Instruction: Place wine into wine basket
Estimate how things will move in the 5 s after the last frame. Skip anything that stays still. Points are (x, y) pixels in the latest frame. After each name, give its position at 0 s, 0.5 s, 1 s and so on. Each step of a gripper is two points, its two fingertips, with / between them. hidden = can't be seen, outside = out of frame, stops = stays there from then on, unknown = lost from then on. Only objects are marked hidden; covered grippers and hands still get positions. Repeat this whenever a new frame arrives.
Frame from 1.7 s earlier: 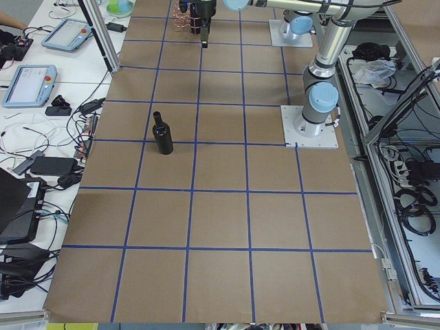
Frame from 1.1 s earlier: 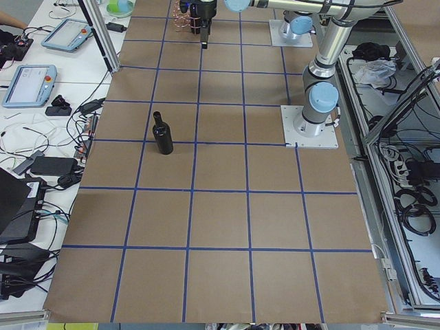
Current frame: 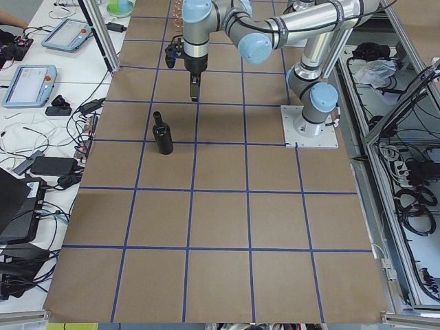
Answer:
dark wine bottle: (162, 135) (162, 135) (162, 135) (162, 135) (162, 135) (162, 135) (162, 135) (163, 132) (168, 121) (172, 109) (179, 96)
robot's left gripper: (194, 102)/(196, 85) (179, 121)/(182, 103) (169, 128)/(172, 111) (163, 129)/(166, 114) (158, 125)/(162, 111) (155, 129)/(159, 114) (156, 128)/(159, 118) (157, 127)/(160, 118) (158, 125)/(159, 119) (161, 118)/(162, 112) (176, 82)/(176, 76)

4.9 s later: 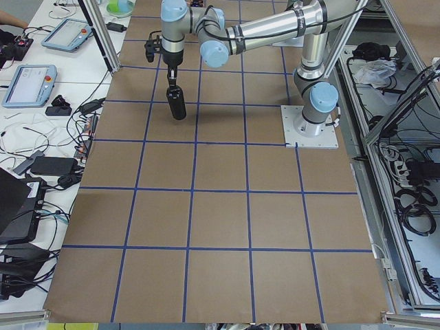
dark wine bottle: (175, 100) (195, 78) (215, 58) (219, 58) (221, 58) (221, 57) (220, 58) (219, 59) stops
robot's left gripper: (172, 89)/(172, 84) (197, 56)/(195, 52) (216, 43)/(213, 40) (220, 44)/(217, 41) (223, 45)/(219, 42) (222, 45)/(218, 41) (220, 45)/(217, 41) (219, 47)/(216, 43) (218, 47)/(215, 44) (220, 48)/(214, 42) (218, 44)/(210, 33)

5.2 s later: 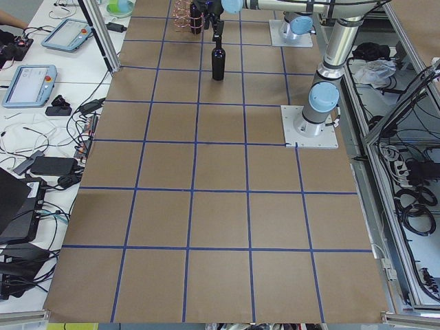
robot's left gripper: (214, 42)/(206, 31) (205, 46)/(203, 33) (203, 57)/(205, 43) stops
robot's right gripper: outside outside (214, 14)/(212, 4) (219, 32)/(217, 23) (222, 42)/(219, 31) (222, 47)/(219, 37) (223, 48)/(221, 40) (222, 47)/(221, 43) (221, 45)/(221, 45) (222, 46)/(221, 41) (221, 47)/(219, 37)

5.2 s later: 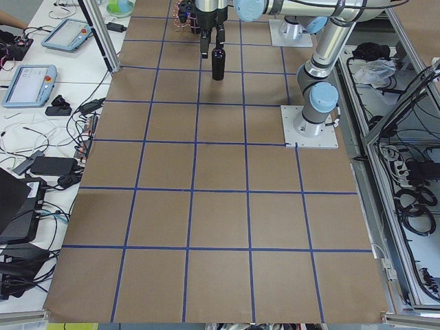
dark wine bottle: (218, 61) (218, 61) (216, 56) (213, 48) (210, 43) hidden hidden hidden hidden hidden hidden
robot's right gripper: (221, 47)/(218, 37) (220, 47)/(218, 38) (219, 46)/(219, 42) (217, 42)/(216, 39) (209, 14)/(208, 11) outside outside outside outside outside outside

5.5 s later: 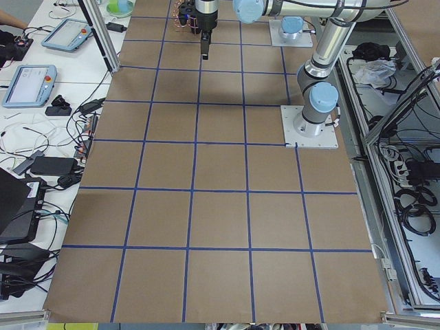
robot's left gripper: (205, 59)/(208, 45) (205, 59)/(208, 44) (205, 60)/(207, 45) (205, 60)/(207, 45) (205, 61)/(207, 47) (208, 62)/(210, 48) (209, 59)/(211, 44) (208, 55)/(211, 41) (199, 63)/(202, 49) (196, 60)/(200, 46) (196, 58)/(199, 43)

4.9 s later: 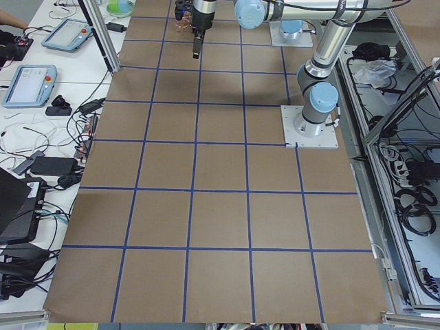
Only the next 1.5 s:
robot's left gripper: (196, 58)/(199, 44) (203, 59)/(205, 45) (207, 61)/(208, 47) (206, 62)/(207, 47)

